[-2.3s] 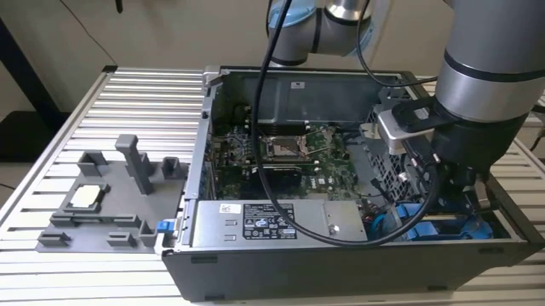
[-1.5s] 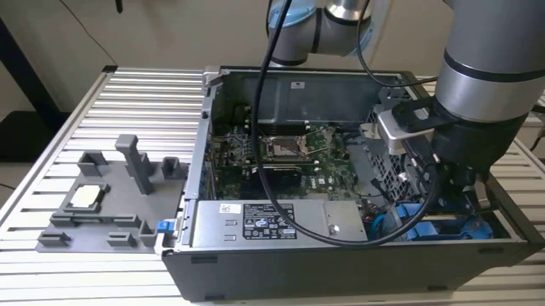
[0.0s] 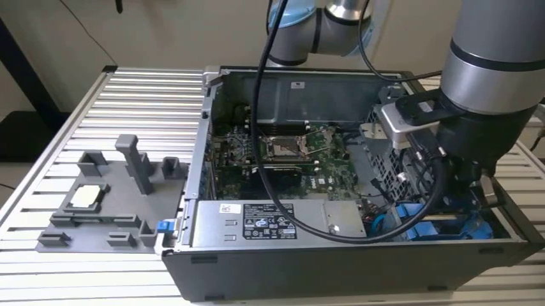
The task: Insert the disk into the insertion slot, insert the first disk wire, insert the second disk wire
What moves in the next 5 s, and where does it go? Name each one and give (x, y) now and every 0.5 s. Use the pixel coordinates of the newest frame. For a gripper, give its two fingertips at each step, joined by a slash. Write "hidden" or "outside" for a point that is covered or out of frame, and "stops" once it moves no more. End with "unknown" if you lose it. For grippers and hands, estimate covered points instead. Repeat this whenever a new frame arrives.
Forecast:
gripper: (438, 195)/(443, 203) (438, 195)/(444, 204) (439, 196)/(444, 203) (445, 198)/(448, 201) (446, 197)/(448, 201) (446, 197)/(448, 200) (445, 197)/(447, 200) (441, 196)/(445, 201) (435, 192)/(443, 204) (427, 190)/(434, 202) (421, 189)/(428, 202)

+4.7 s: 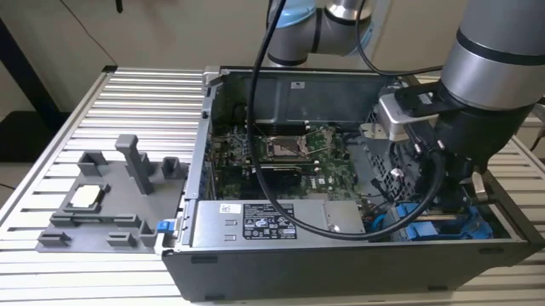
gripper: (424, 190)/(431, 202) (419, 189)/(426, 201) (415, 188)/(422, 200) (415, 188)/(418, 193) (416, 188)/(418, 192) (417, 190)/(419, 193) (417, 191)/(419, 194) (418, 192)/(420, 195) (422, 192)/(423, 196) (430, 196)/(432, 199) (435, 197)/(437, 201)

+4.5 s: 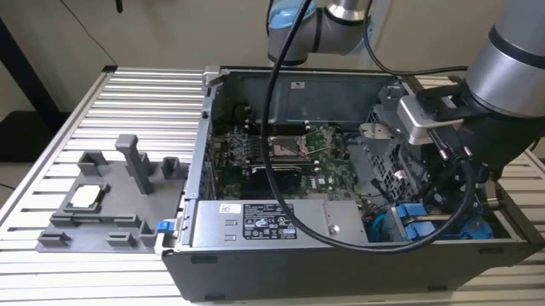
gripper: (430, 196)/(432, 199) (435, 197)/(437, 201) (436, 197)/(438, 201) (437, 198)/(439, 201) (438, 198)/(440, 202) (439, 198)/(441, 202) (438, 199)/(440, 203) (437, 201)/(439, 204) (436, 200)/(439, 206) (437, 191)/(445, 204) (445, 182)/(453, 195)

